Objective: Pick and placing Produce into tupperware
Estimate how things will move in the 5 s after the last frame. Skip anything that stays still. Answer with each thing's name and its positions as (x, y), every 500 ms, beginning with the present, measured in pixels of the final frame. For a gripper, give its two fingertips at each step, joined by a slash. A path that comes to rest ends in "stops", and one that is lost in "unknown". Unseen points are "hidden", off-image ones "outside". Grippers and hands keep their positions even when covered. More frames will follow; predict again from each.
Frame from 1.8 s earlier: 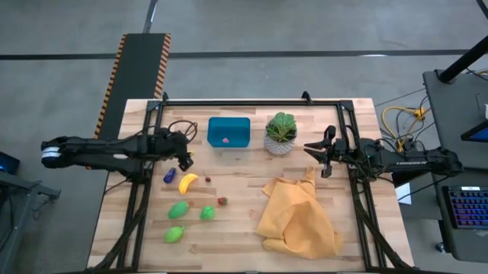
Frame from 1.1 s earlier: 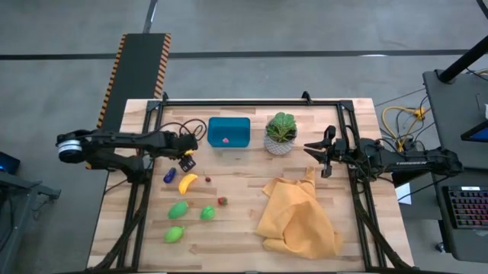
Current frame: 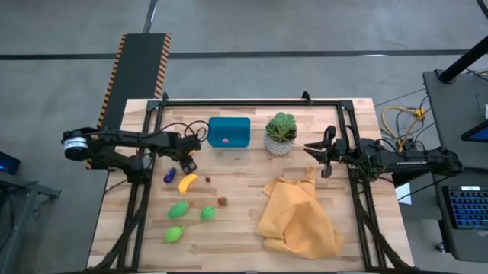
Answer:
small yellow toy corn: (188, 153) (190, 154) (191, 154) (194, 154) (203, 148) (214, 140) (222, 133) (221, 126) (220, 125) (219, 124) hidden
robot's left gripper: (186, 154)/(189, 159) (186, 155)/(188, 158) (188, 154)/(188, 155) (193, 154)/(193, 155) (207, 152)/(208, 153) (221, 140)/(221, 140) (222, 131)/(222, 131) (218, 124)/(218, 125) stops

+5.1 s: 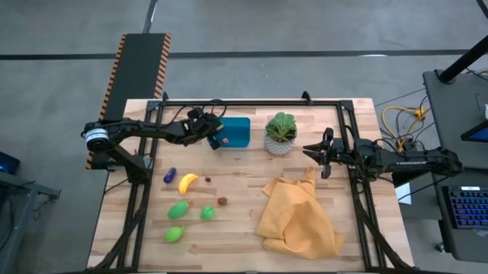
robot's left gripper: (215, 122)/(216, 124) (220, 125)/(221, 128) (232, 154)/(231, 158) (216, 166)/(214, 170) (220, 170)/(218, 177) (214, 170)/(212, 180) (205, 165)/(204, 176) stops

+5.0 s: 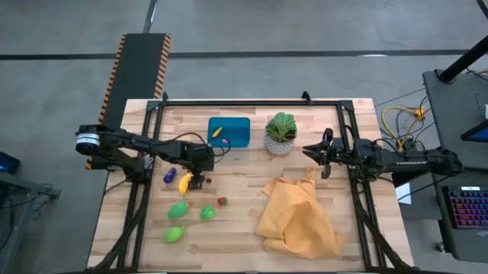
robot's left gripper: (207, 167)/(206, 177) (208, 168)/(206, 178) (208, 171)/(207, 179) (209, 174)/(208, 176) (208, 175)/(208, 175) (208, 175)/(208, 175) (211, 174)/(211, 174) (214, 173)/(214, 173) (214, 173)/(214, 173) (218, 174)/(218, 174) (219, 174)/(219, 174)

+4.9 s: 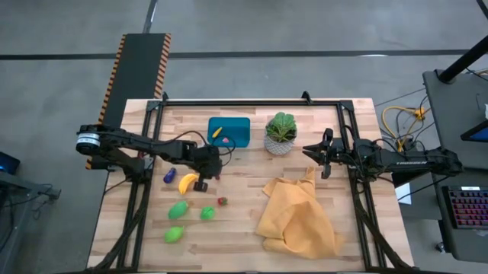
robot's left gripper: (218, 175)/(218, 175) (219, 174)/(219, 174) (219, 172)/(218, 177) (216, 167)/(215, 176) (217, 171)/(215, 179) (217, 173)/(216, 178) (216, 176)/(216, 176) (220, 175)/(220, 175) (219, 166)/(219, 166) (202, 158)/(202, 158) (196, 157)/(196, 157)

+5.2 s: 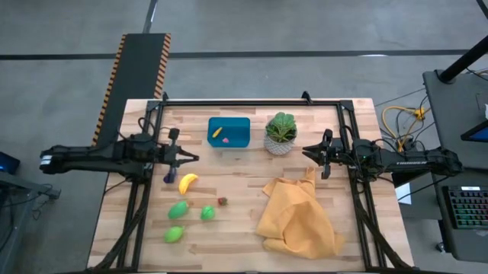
robot's left gripper: (198, 156)/(198, 156) (203, 148)/(203, 148) (210, 139)/(210, 139) (217, 128)/(217, 128) (217, 121)/(217, 121) (220, 120)/(220, 121) (222, 121)/(222, 121) (222, 121)/(222, 121) (221, 121)/(222, 122) (221, 120)/(223, 123) (225, 121)/(228, 127)

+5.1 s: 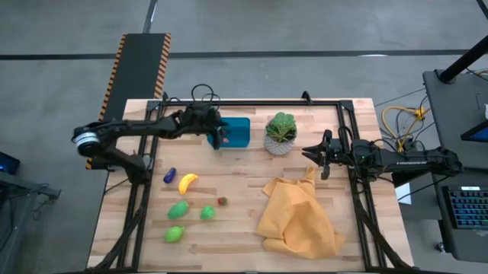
robot's left gripper: (228, 124)/(231, 130) (223, 144)/(221, 153) (216, 150)/(213, 159) (219, 148)/(217, 157) (224, 149)/(222, 158) (220, 161)/(218, 166) (221, 163)/(218, 169) (223, 165)/(219, 178) (226, 174)/(222, 186) (230, 183)/(226, 194) (229, 194)/(225, 204)
robot's right gripper: (302, 152)/(302, 150) (302, 152)/(302, 150) (302, 152)/(302, 150) (302, 152)/(302, 150) (302, 153)/(302, 151) (303, 165)/(303, 165) stops

